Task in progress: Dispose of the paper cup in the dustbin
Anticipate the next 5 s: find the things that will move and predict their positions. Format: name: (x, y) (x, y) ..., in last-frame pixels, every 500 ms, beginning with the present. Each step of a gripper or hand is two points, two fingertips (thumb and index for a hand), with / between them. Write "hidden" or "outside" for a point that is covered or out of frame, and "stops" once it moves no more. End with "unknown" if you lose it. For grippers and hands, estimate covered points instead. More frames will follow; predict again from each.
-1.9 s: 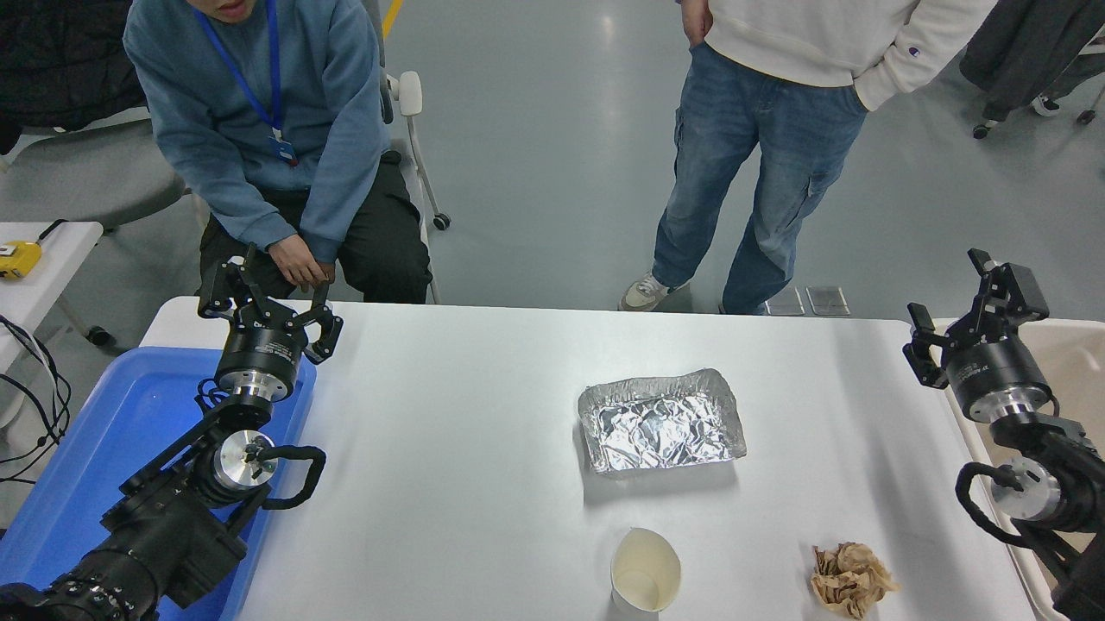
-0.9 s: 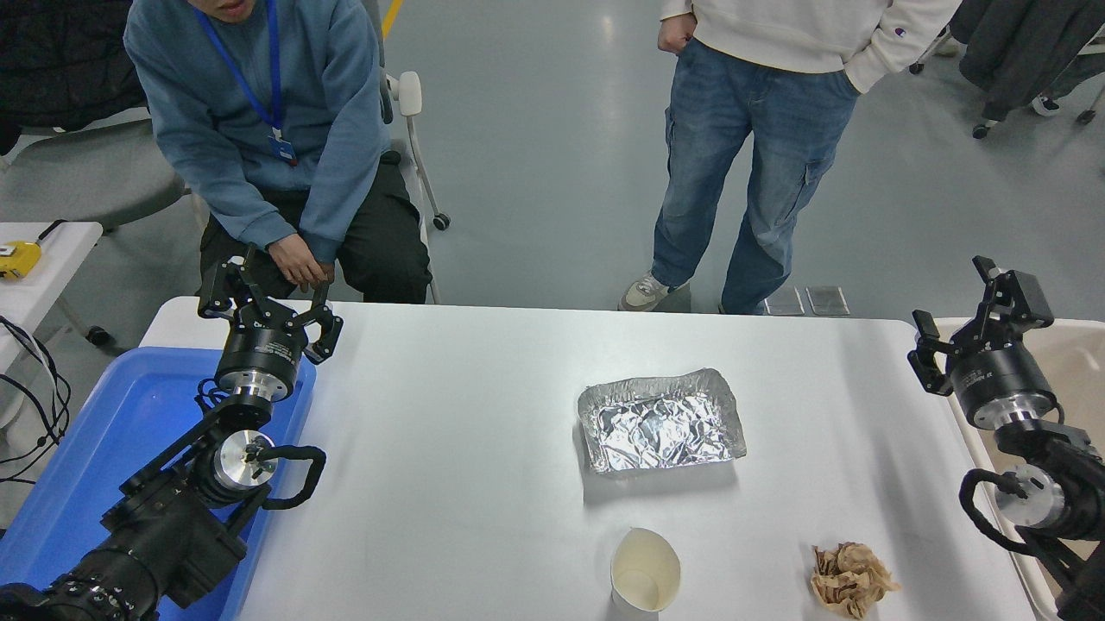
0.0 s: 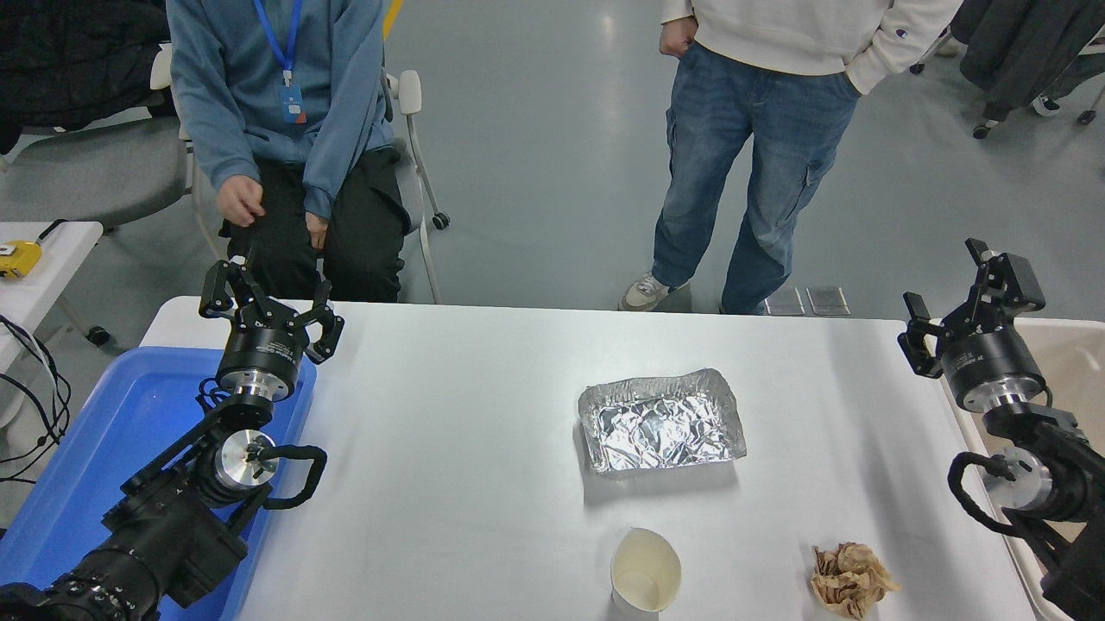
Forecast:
right gripper: (910, 295)/(972, 242) (899, 284)/(961, 227) (849, 297)/(880, 228) (791, 339)/(771, 290) (718, 409)/(679, 386) (688, 501)/(678, 490) (661, 560)/(652, 546) (655, 579)/(645, 567) (645, 580)/(638, 566) (656, 575)/(647, 564) (662, 557)/(653, 547)
seated person's left hand (as seen in image): (261, 210)/(250, 221) (289, 225)/(302, 246) (312, 232)/(324, 253) (308, 233)/(319, 254) stops

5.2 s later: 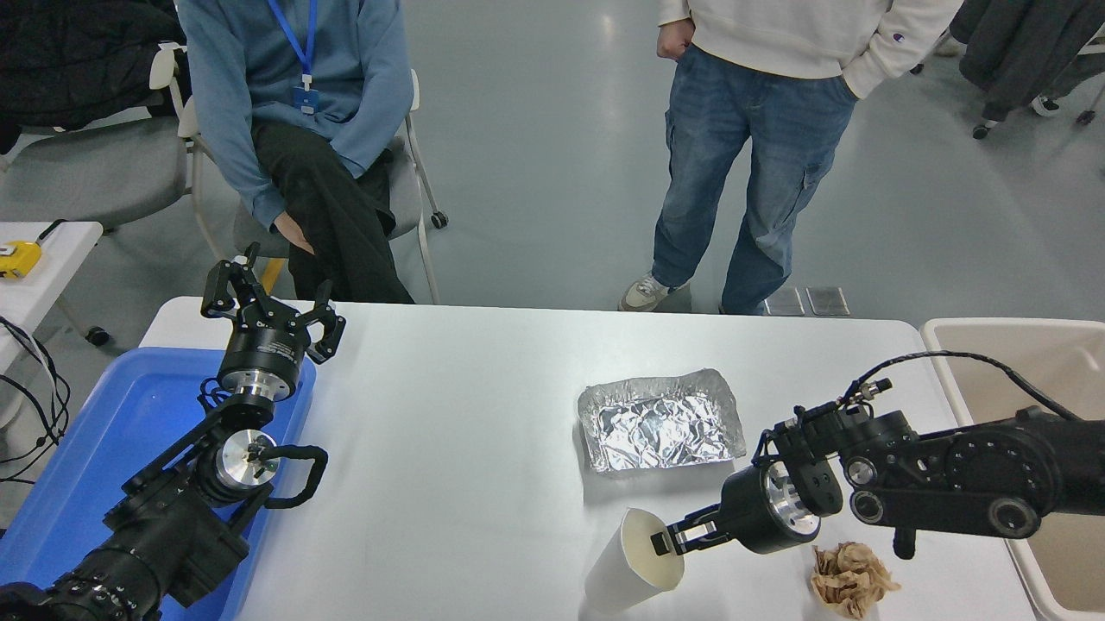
white paper cup: (634, 562) (659, 495) (698, 382) (732, 334) (853, 248) (988, 197) (1061, 269) (1090, 374) hidden hidden (1084, 454)
right gripper: (663, 550)/(654, 540) (694, 481)/(682, 474) (736, 372)/(726, 365) (773, 322)/(761, 317) (903, 254)/(891, 247) (1033, 218)/(1023, 211) outside outside outside outside outside
bystander's hand: outside outside outside outside outside outside (29, 160)/(28, 173) (26, 177)/(38, 187) (24, 185)/(46, 193) (22, 170)/(43, 183) (19, 159)/(38, 180)

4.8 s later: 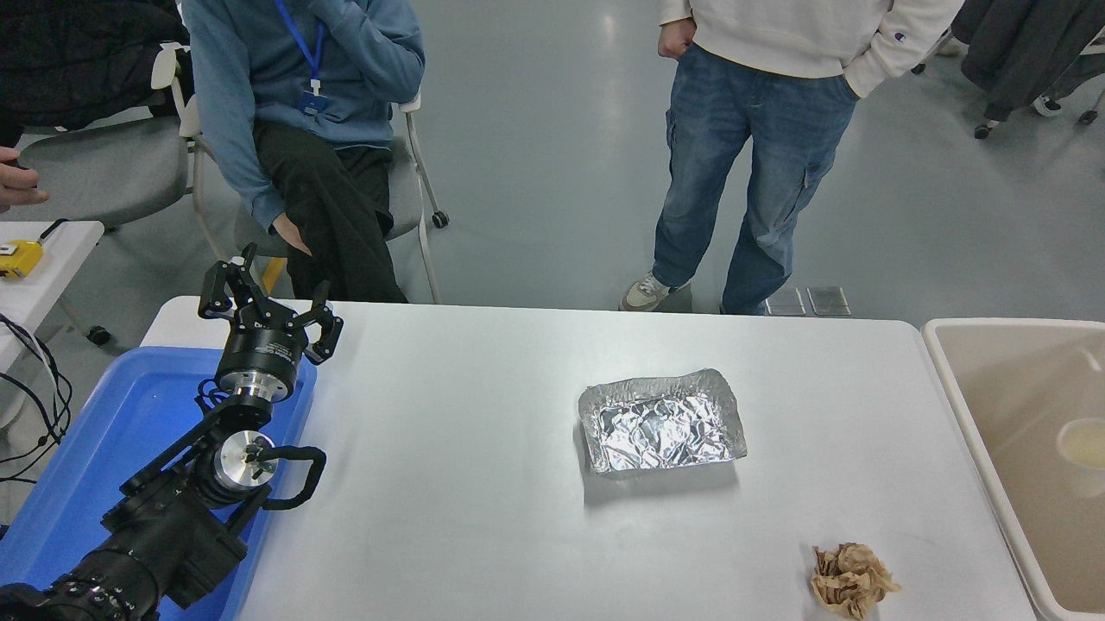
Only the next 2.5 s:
right gripper: outside outside outside outside (1014, 279)/(1078, 214) (910, 279)/(975, 224)
seated person's right hand (as seen in image): outside (261, 38)/(254, 3) (268, 122)/(256, 144) stops
bystander's hand: (17, 154)/(36, 178) (21, 169)/(40, 183) (15, 128)/(29, 143) (10, 110)/(21, 129) outside outside

